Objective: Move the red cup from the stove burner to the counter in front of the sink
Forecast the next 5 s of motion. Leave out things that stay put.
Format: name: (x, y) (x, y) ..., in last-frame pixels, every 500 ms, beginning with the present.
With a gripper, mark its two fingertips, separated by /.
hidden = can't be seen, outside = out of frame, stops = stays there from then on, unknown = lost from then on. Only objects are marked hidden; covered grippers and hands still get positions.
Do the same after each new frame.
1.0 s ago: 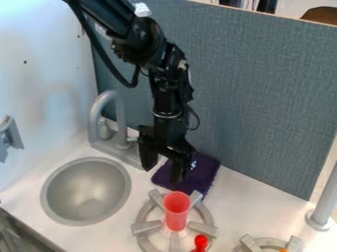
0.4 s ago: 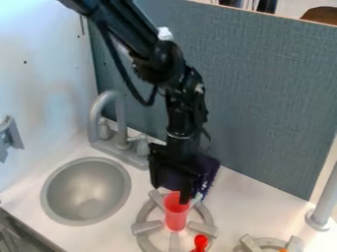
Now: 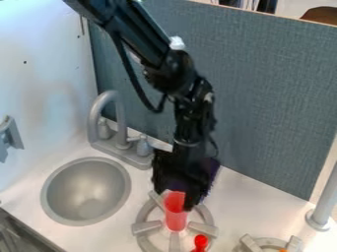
red plastic cup: (176, 211) (176, 212) (176, 213) (174, 212) (170, 211) (138, 196) (103, 209) (107, 229) (107, 230) (106, 234) (107, 237)
black robot gripper: (159, 194)/(187, 210) (174, 207)/(201, 227) (176, 215)/(204, 236) (173, 214)/(193, 231) (168, 213)/(176, 223) (140, 196)/(146, 206) (107, 209)/(113, 217) (112, 231)/(118, 239) (112, 233)/(117, 241) (108, 234)/(117, 244) (94, 220)/(124, 233)

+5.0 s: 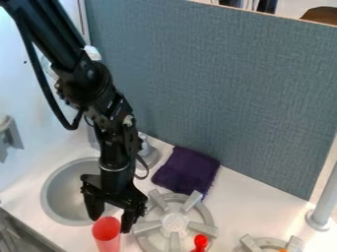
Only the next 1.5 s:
black robot gripper: (94, 220)/(124, 233) (139, 189)/(168, 205) (206, 179)/(236, 199) (241, 209)/(269, 240)

